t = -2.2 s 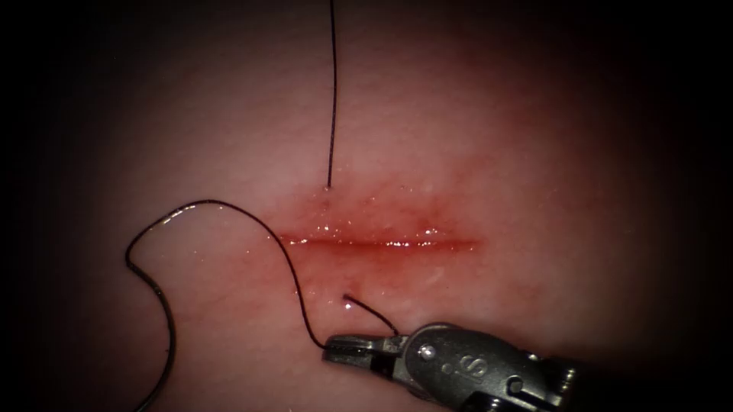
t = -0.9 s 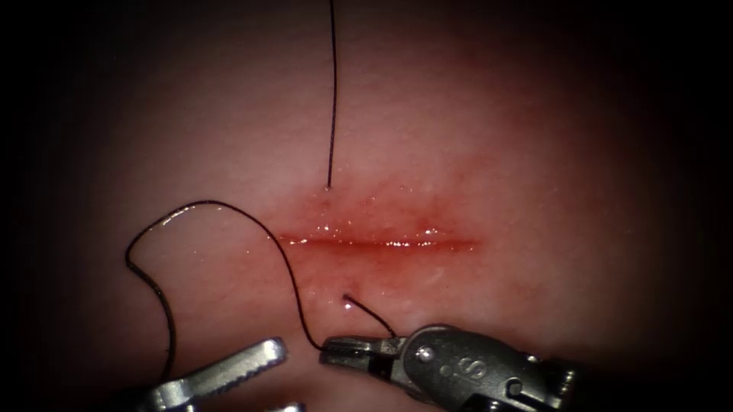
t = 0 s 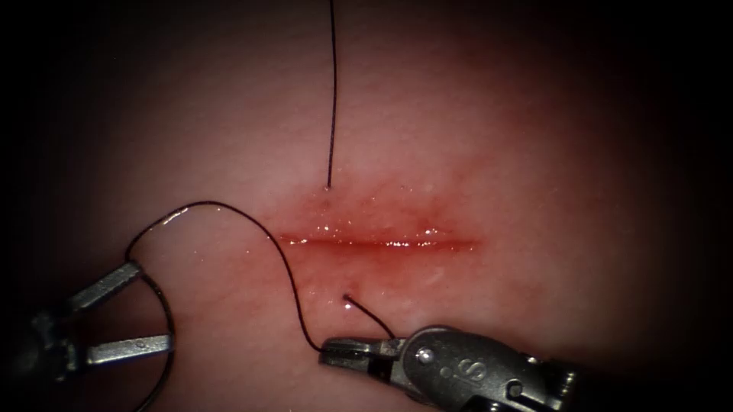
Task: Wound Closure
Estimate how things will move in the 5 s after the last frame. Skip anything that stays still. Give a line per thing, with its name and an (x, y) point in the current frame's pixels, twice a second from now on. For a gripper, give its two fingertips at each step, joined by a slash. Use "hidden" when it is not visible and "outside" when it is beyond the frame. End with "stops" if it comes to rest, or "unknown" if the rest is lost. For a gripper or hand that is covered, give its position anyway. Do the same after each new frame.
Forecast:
curved suture needle: (171, 341) (171, 341) (181, 339) (191, 336) (202, 334) (147, 279) (92, 223) (60, 190) hidden hidden hidden
black suture thread: (279, 238) (279, 238) (292, 228) (305, 218) (318, 208) (295, 198) (271, 187) (253, 180) (245, 178) (236, 176) (239, 181)
left gripper: (137, 269)/(171, 342) (143, 304)/(179, 383) (157, 323)/(182, 381) (170, 341)/(186, 379) (183, 359)/(189, 377) (135, 317)/(140, 332) (86, 274)/(91, 287) (57, 248)/(62, 260) outside outside outside
right gripper: (323, 347)/(320, 358) (322, 347)/(318, 358) (321, 347)/(318, 358) (320, 347)/(317, 358) (320, 347)/(316, 358) (322, 336)/(313, 374) (324, 326)/(310, 390) (327, 310)/(310, 389) (331, 288)/(315, 362) (334, 265)/(320, 335) (323, 308)/(312, 357)

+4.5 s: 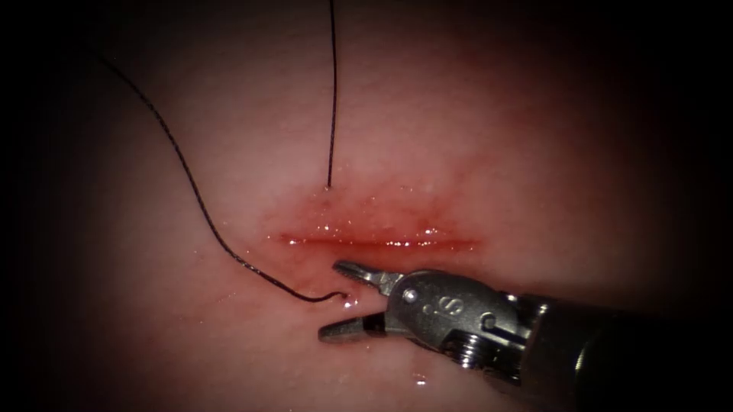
curved suture needle: hidden hidden hidden (81, 176) (97, 165) (97, 160) (86, 150) (76, 140) (86, 142) stops
black suture thread: (236, 176) (239, 181) (242, 186) (241, 195) (220, 212) (204, 220) (192, 217) (186, 211) (189, 214) stops
left gripper: outside outside outside (83, 239)/(88, 247) (98, 230)/(103, 238) (97, 226)/(101, 235) (81, 222)/(85, 232) (69, 214)/(73, 224) (79, 221)/(83, 230) stops
right gripper: (334, 265)/(320, 335) (323, 308)/(312, 357) (312, 350)/(305, 378) (302, 383)/(299, 395) outside outside outside (369, 364)/(356, 410) (356, 307)/(344, 377) (345, 293)/(335, 351) (334, 294)/(328, 330)

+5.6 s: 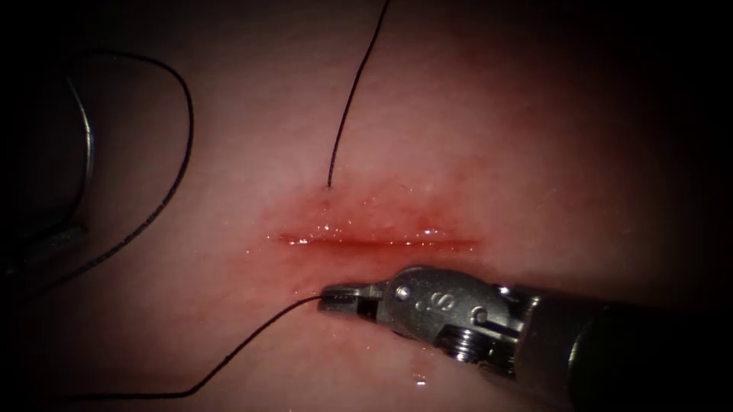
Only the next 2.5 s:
right gripper: (322, 294)/(320, 304) (316, 319)/(313, 330) (310, 344)/(307, 355) (295, 399)/(292, 402) outside outside

